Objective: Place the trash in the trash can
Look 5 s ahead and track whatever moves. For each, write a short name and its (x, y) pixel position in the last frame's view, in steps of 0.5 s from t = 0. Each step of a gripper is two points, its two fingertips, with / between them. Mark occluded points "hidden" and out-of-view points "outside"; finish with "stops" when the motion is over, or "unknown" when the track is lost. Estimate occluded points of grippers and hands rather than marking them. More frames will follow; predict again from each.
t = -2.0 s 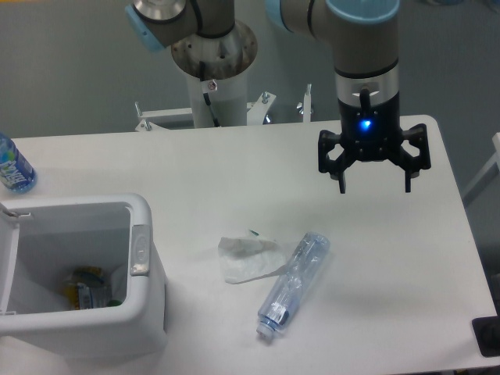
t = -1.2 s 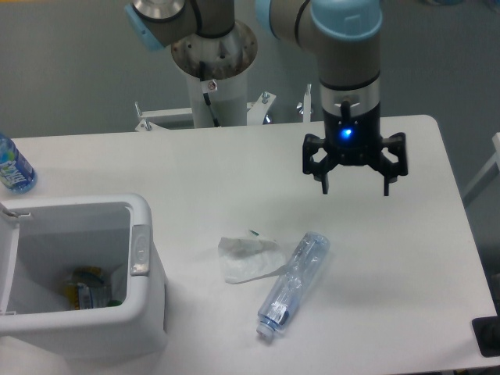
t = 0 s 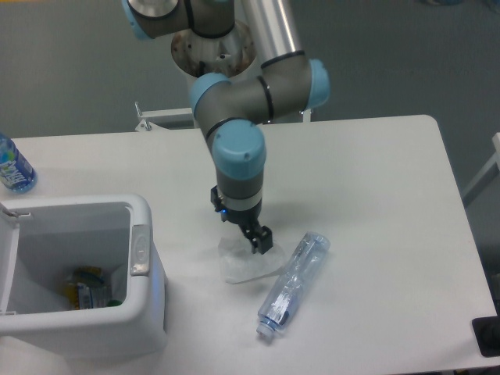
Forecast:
crumpled white plastic wrapper: (251, 259) (251, 260) (260, 247) (231, 237) (190, 229) (150, 221) (126, 238) (107, 262) (92, 280) stops
gripper: (255, 250)/(228, 221) (242, 251)/(220, 229) (232, 242)/(232, 242) (231, 242)/(231, 242) (247, 255)/(247, 255) (148, 208)/(148, 208) (53, 238)/(49, 237) (109, 242)/(45, 228) (280, 254)/(223, 255) (338, 284)/(290, 277) (329, 303)/(284, 293)

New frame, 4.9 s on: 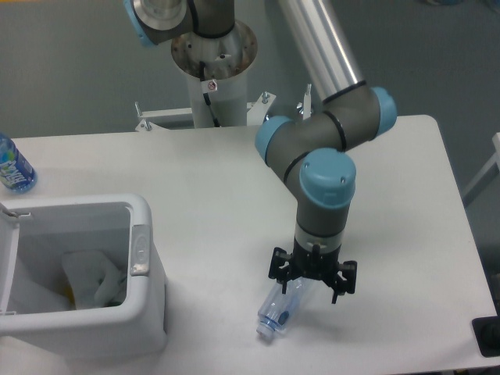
clear plastic bottle: (294, 284) (294, 284) (294, 284) (294, 284) (294, 284) (298, 290) (303, 296) (307, 302) (316, 296) (266, 277) (133, 264)
gripper: (333, 298)/(288, 289) (313, 317)/(272, 299) (301, 323)/(263, 304) (297, 325)/(258, 305) (293, 321)/(264, 306) (292, 321)/(267, 309) (294, 321)/(269, 309) (317, 332)/(283, 324) (363, 328)/(319, 329) (307, 306)/(259, 308) (154, 296)/(102, 290)

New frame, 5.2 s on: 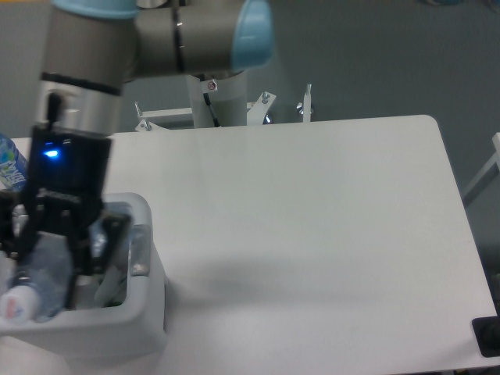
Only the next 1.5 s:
clear plastic bottle: (60, 263) (62, 275) (83, 285) (98, 292)
gripper: (80, 296)/(31, 285) (49, 302)/outside (164, 287)/(90, 281) (361, 229)/(293, 244)

